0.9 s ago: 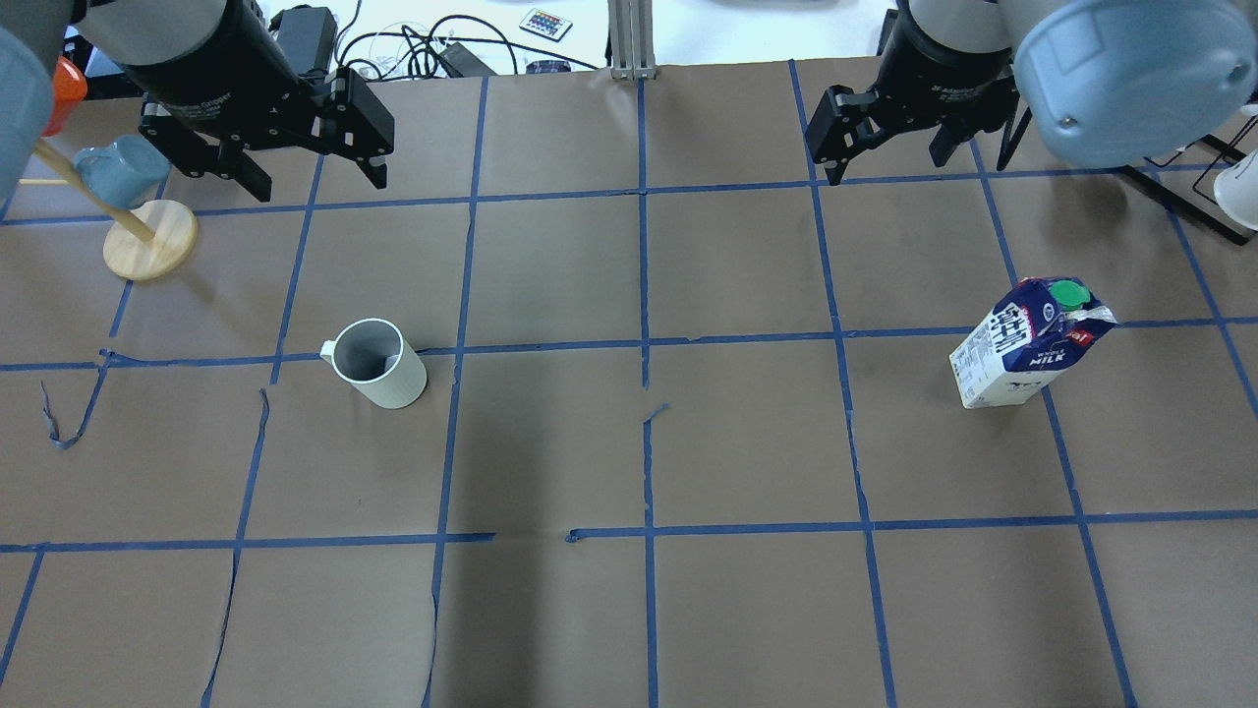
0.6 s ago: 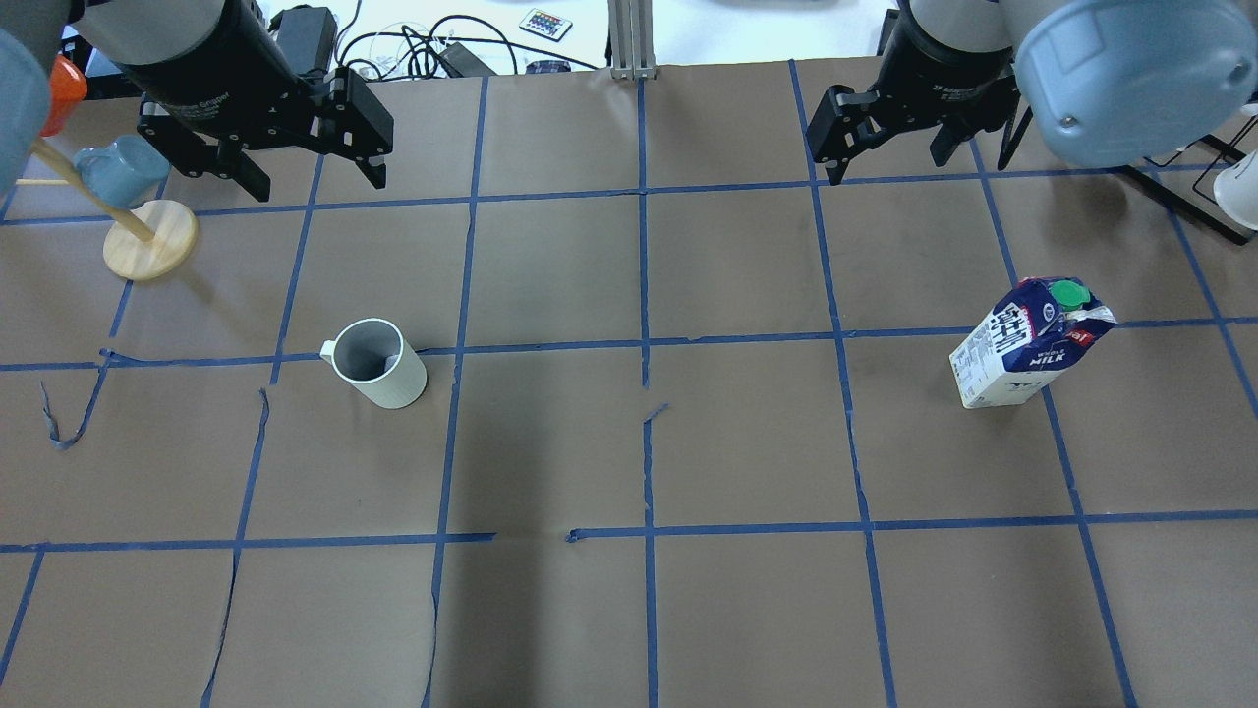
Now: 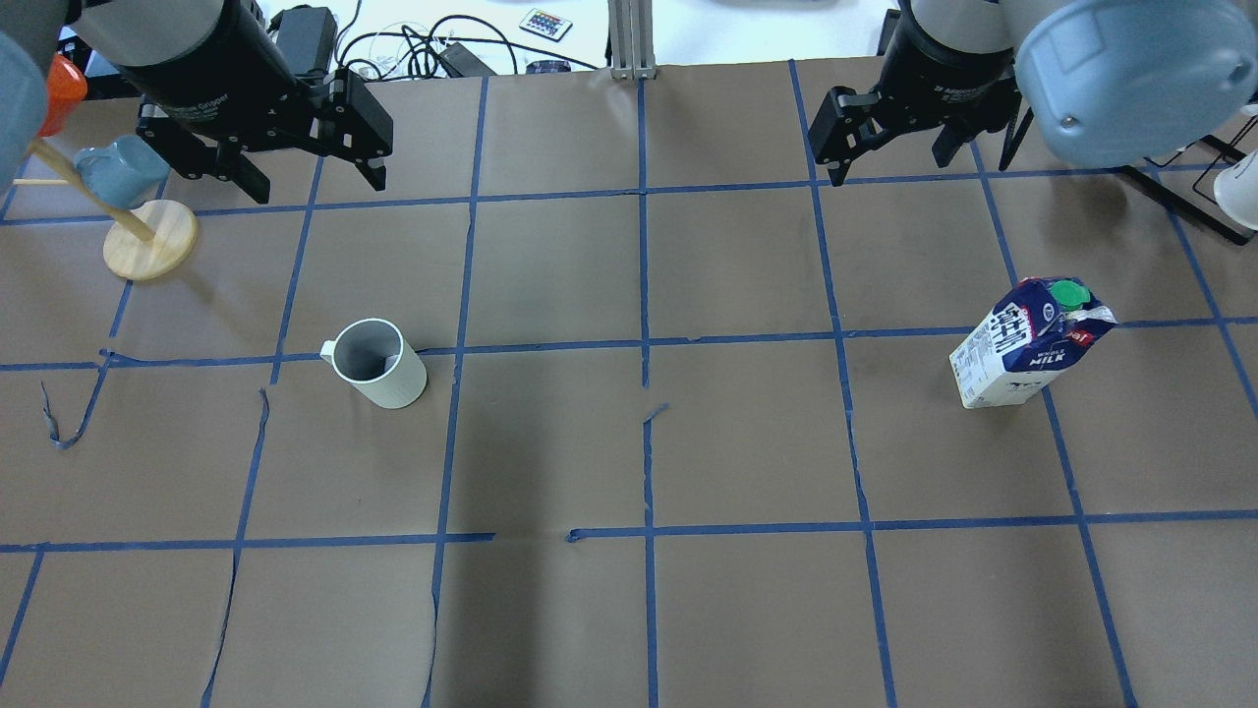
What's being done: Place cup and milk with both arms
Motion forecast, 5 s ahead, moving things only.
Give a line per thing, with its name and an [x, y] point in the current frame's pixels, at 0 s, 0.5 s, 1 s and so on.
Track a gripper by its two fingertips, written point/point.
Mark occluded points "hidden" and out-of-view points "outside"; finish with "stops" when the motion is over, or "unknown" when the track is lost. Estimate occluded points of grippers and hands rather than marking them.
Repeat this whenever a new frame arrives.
white mug: [377, 364] [377, 364] [377, 364] [377, 364] [377, 364] [377, 364] [377, 364] [377, 365] [379, 382] [397, 361] [487, 290]
blue and white milk carton: [1026, 344] [1026, 344] [1026, 344] [1026, 344] [1026, 344] [1026, 344] [1026, 344] [1027, 344] [1045, 335] [1034, 319] [1007, 316]
robot's left gripper: [272, 194]/[378, 180] [273, 194]/[379, 181] [272, 195]/[377, 181] [271, 196]/[376, 181] [270, 197]/[376, 182] [290, 239]/[388, 226] [357, 316]/[436, 313] [369, 366]/[437, 367] [401, 370]/[414, 370] [414, 347]/[417, 347] [510, 277]/[513, 277]
robot's right gripper: [838, 176]/[934, 160] [839, 177]/[936, 161] [839, 179]/[935, 162] [840, 179]/[936, 163] [863, 181]/[959, 166] [968, 218]/[1057, 204] [1023, 293]/[1104, 281] [1025, 310]/[1097, 300] [1046, 309]/[1076, 304] [1044, 288]/[1068, 285] [1005, 280]/[1033, 276]

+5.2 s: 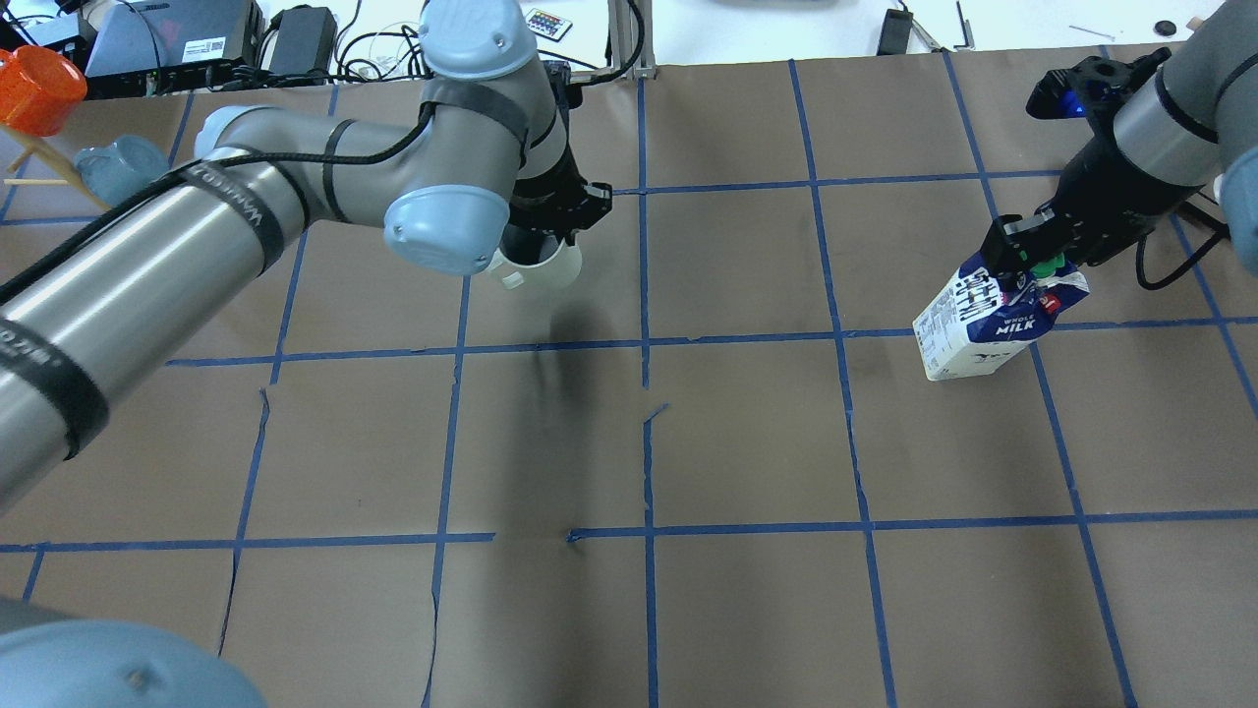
white mug: [537, 252] [612, 220] [634, 230] stops
blue and white milk carton: [993, 317] [937, 294] [903, 270] [848, 248] [793, 227] [739, 207] [713, 206] stops
robot's left gripper: [563, 236]/[566, 236] [639, 200]/[642, 199] [643, 207]/[659, 206] [581, 170]/[649, 168] [450, 177]/[542, 181] [349, 215]/[451, 219] [323, 205]/[425, 207] [310, 190]/[411, 191] stops
robot's right gripper: [996, 283]/[1020, 281] [935, 260]/[960, 259] [904, 231]/[929, 230] [881, 163]/[904, 164] [774, 164]/[795, 164] [733, 174]/[754, 175] [704, 177]/[724, 177] [701, 175]/[721, 176] [687, 165]/[740, 167] [740, 119]/[826, 117] [845, 163]/[940, 149]

